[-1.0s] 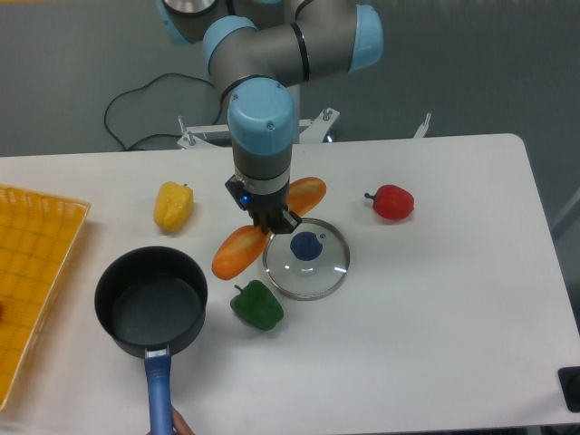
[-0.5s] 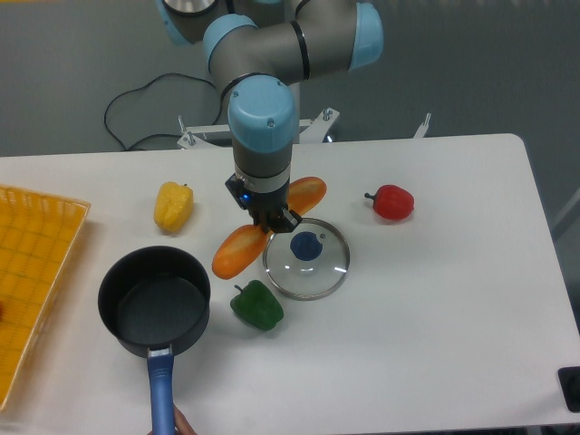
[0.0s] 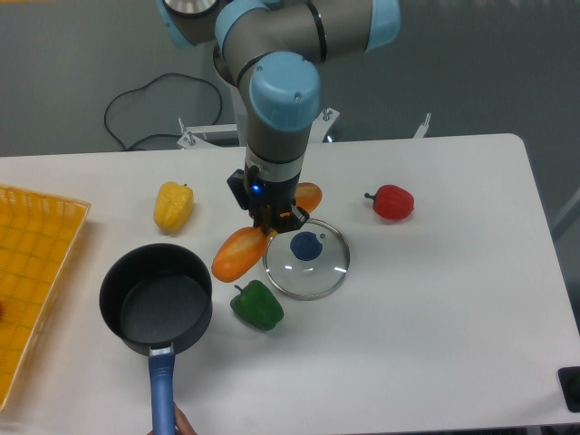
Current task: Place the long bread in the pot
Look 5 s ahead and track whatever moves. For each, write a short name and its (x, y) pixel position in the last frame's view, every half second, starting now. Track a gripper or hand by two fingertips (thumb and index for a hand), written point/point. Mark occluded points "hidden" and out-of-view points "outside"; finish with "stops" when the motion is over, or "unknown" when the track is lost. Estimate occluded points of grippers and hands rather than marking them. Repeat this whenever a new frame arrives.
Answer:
long orange bread: (266, 231) (237, 241) (194, 245) (154, 255) (130, 271) (122, 284) (124, 288) (125, 297) (135, 315) (150, 340) (154, 332)
gripper: (266, 229)/(266, 229) (239, 234)/(239, 234) (191, 239)/(191, 239) (151, 251)/(151, 251) (129, 265)/(129, 265) (119, 280)/(119, 280) (123, 282)/(123, 282) (125, 290)/(125, 290) (147, 301)/(108, 286) (155, 298)/(98, 275) (156, 294)/(99, 271)

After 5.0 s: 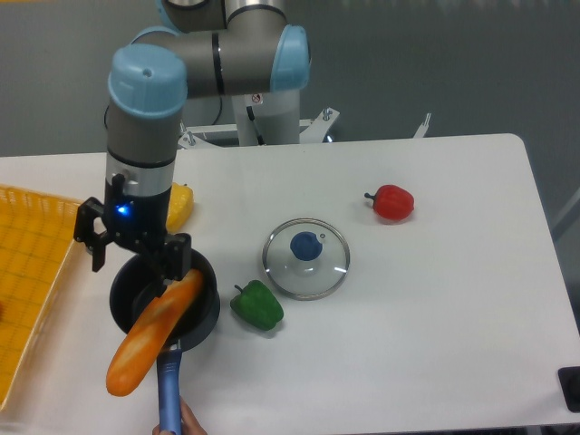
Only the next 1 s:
long orange bread: (154, 332) (150, 322) (146, 361)
black pot with blue handle: (166, 311) (161, 305) (155, 340)
human hand: (160, 431)/(181, 399) (150, 421)/(172, 391) outside
gripper: (156, 294)/(99, 271) (222, 278)/(168, 259) (257, 248)/(212, 220)

